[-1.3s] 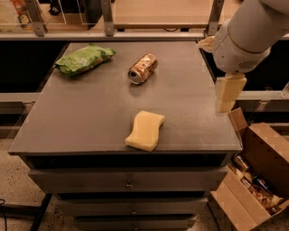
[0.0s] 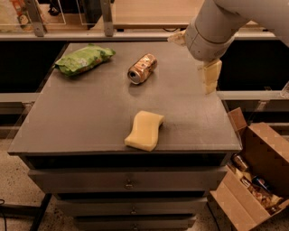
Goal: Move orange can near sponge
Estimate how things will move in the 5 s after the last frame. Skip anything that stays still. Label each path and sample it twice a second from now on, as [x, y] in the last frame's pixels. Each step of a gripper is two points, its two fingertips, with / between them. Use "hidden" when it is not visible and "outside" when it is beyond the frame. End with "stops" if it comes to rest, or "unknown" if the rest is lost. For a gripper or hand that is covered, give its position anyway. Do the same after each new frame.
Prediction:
robot gripper: [168, 40]/[208, 93] [157, 39]/[199, 86] [146, 38]/[190, 79] [137, 37]/[181, 73] [131, 39]/[175, 73] [127, 43]/[171, 76] [126, 49]/[168, 79] [126, 54]/[166, 82] [128, 60]/[160, 83] [131, 64]/[153, 82] [132, 66]/[150, 82]

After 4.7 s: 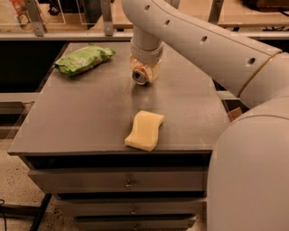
orange can: [144, 69] [143, 69] [143, 70] [142, 70] [143, 69] [148, 65] [157, 62] [165, 68] [172, 74] [179, 81] [182, 90]
robot gripper: [132, 66]/[151, 82] [131, 66]/[150, 82] [130, 67]/[149, 83] [130, 67]/[149, 83] [130, 66]/[149, 83] [136, 61]/[155, 79] [145, 58]/[165, 76] [153, 64]/[173, 83] [160, 70]/[182, 90] [166, 78]/[189, 98] [169, 90]/[196, 108]

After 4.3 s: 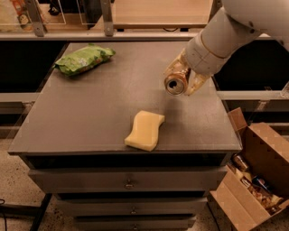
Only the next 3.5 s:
orange can: [177, 78] [181, 87] [183, 101] [181, 116] [179, 124] [176, 127] [175, 129] [179, 132]
robot gripper: [165, 74]/[187, 94] [168, 86]/[193, 105] [170, 103]/[198, 120] [167, 120]/[197, 136] [164, 127]/[194, 143] [161, 130]/[190, 146] [160, 131]/[189, 148] [156, 127]/[197, 151]

